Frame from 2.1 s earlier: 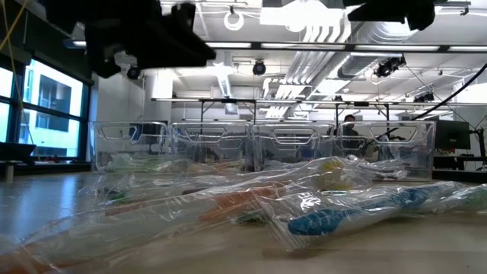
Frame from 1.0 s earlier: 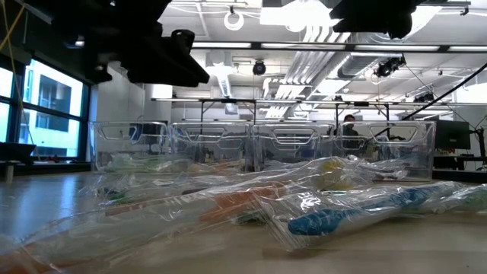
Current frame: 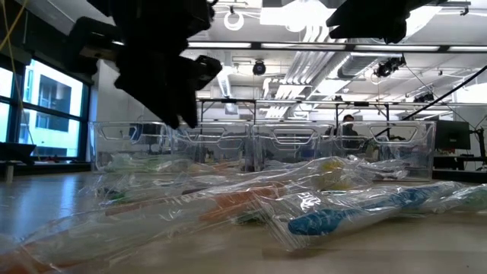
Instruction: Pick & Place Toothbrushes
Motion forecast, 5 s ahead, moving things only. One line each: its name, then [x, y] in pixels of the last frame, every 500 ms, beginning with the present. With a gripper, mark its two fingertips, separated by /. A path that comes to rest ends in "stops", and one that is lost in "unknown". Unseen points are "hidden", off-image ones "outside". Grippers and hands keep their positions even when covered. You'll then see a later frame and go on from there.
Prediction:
wrapped gray toothbrush: [224, 185] [224, 185] [224, 185] [224, 185] [231, 170] [247, 133] [263, 21] [272, 2] [279, 2] [281, 3] [283, 3]
wrapped orange and white toothbrush: [186, 213] [186, 213] [186, 213] [186, 213] [192, 216] [205, 222] stops
wrapped blue and white toothbrush: [373, 209] [373, 209] [373, 209] [373, 209] [389, 216] [430, 236] stops
wrapped green and white toothbrush: [199, 190] [199, 190] [199, 190] [199, 190] [194, 190] [179, 191] stops
robot's left gripper: [192, 125]/[177, 125] [186, 165]/[171, 166] [181, 185]/[166, 186] [177, 195]/[162, 197] [175, 196]/[171, 196] [211, 143]/[210, 143] [252, 38]/[251, 38] outside outside outside outside
robot's right gripper: [327, 25]/[331, 35] [328, 28]/[332, 37] [328, 29]/[332, 39] [328, 29]/[332, 39] [329, 30]/[333, 39] outside/[344, 9] outside outside outside outside outside

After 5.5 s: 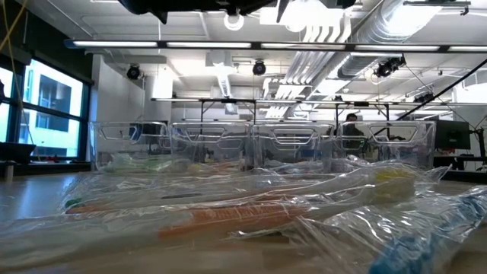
wrapped gray toothbrush: [285, 4] [327, 23] [348, 82] [363, 125] [364, 146] [364, 161] stops
robot's left gripper: outside [260, 1]/outside outside outside [250, 6]/[246, 5] [250, 7]/[246, 6] [250, 11]/[247, 10] [242, 32]/[238, 34] [217, 39]/[211, 41] [203, 47]/[193, 49] [199, 43]/[186, 42]
robot's right gripper: outside [328, 2]/[328, 2] [345, 83]/[346, 83] [363, 129]/[363, 129] [353, 131]/[363, 132] [331, 92]/[340, 99] [323, 52]/[327, 63] [320, 36]/[323, 47] [336, 30]/[336, 44] [340, 33]/[339, 46] [340, 33]/[339, 46]

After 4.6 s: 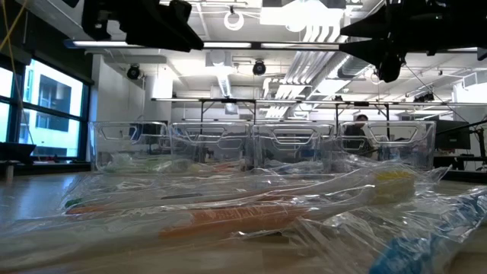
wrapped dark blue toothbrush: [174, 183] [174, 183] [174, 183] [174, 183] [175, 183] [183, 183] [183, 183] [186, 183] [192, 182] [198, 181] [243, 132]
robot's left gripper: [202, 46]/[191, 48] [194, 62]/[179, 61] [164, 107]/[137, 106] [149, 166]/[118, 165] [142, 194]/[110, 194] [176, 162]/[148, 161] [161, 176]/[136, 179] [159, 184]/[136, 188] [144, 202]/[128, 205] [160, 197]/[157, 198] [238, 143]/[237, 143]
robot's right gripper: [340, 33]/[339, 46] [340, 33]/[339, 46] [340, 34]/[339, 47] [340, 37]/[339, 50] [339, 38]/[339, 52] [339, 38]/[339, 52] [339, 38]/[339, 52] [339, 38]/[339, 52] [339, 38]/[339, 52] [339, 38]/[339, 52] [347, 23]/[341, 39]

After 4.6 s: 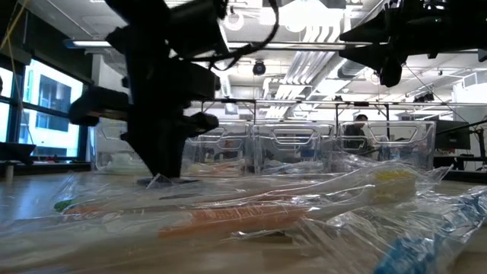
wrapped dark blue toothbrush: [199, 181] [253, 120] [301, 63] [317, 41] [326, 41] [325, 43] [323, 47] [323, 49] [313, 48] [300, 80] [296, 112]
robot's left gripper: [170, 194]/[169, 194] [250, 129]/[249, 129] [274, 87]/[274, 86] [309, 57]/[308, 56] [310, 63]/[310, 63] [310, 64]/[310, 64] [310, 64]/[309, 63] [309, 47]/[306, 47] [259, 37]/[255, 34] [246, 41]/[240, 38] [247, 39]/[241, 36]
robot's right gripper: [339, 38]/[339, 52] [352, 17]/[344, 34] [363, 12]/[350, 29] [355, 35]/[345, 49] [339, 25]/[332, 37] [331, 30]/[330, 33] [330, 32]/[330, 33] [332, 34]/[331, 35] [315, 46]/[315, 46] [297, 71]/[298, 71] [291, 112]/[292, 114]

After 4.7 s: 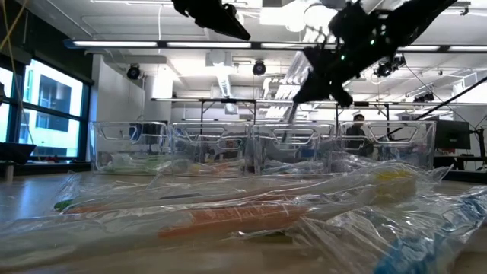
wrapped dark blue toothbrush: [297, 102] [296, 119] [295, 137] [294, 155] [294, 155] [294, 155] [294, 155] [293, 158] [291, 164] stops
robot's left gripper: [247, 39]/[241, 36] [246, 40]/[240, 37] [244, 42]/[238, 39] [255, 37]/[248, 35] [260, 42]/[254, 42] [260, 43]/[255, 41] [261, 39]/[256, 38] [259, 23]/[252, 21] [253, 14]/[246, 13] [247, 29]/[239, 28] [245, 32]/[237, 32]
robot's right gripper: [295, 98]/[295, 99] [288, 104]/[294, 110] [302, 60]/[308, 70] [331, 11]/[330, 22] [338, 40]/[338, 41] [318, 105]/[318, 105] [315, 121]/[315, 121] [316, 144]/[316, 144] [306, 137]/[306, 137] [293, 97]/[293, 97] [308, 83]/[308, 83]

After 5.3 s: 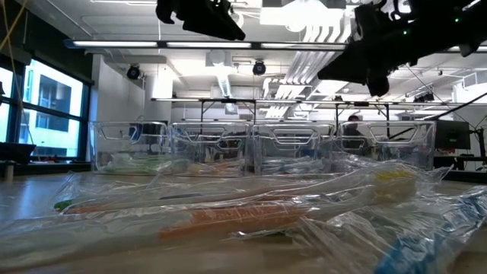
robot's left gripper: [242, 38]/[234, 38] [243, 40]/[234, 44] [242, 40]/[233, 45] [254, 19]/[245, 22] [252, 16]/[241, 16] [209, 22]/[184, 14] outside [189, 54]/[149, 41] [192, 129]/[152, 124] [197, 125]/[159, 122] [192, 177]/[151, 176]
robot's right gripper: [318, 76]/[318, 76] [324, 62]/[324, 62] [324, 62]/[324, 62] [325, 57]/[325, 57] [324, 55]/[324, 55] [324, 55]/[325, 55] [324, 55]/[325, 55] [325, 56]/[325, 56] [328, 70]/[328, 70] stops

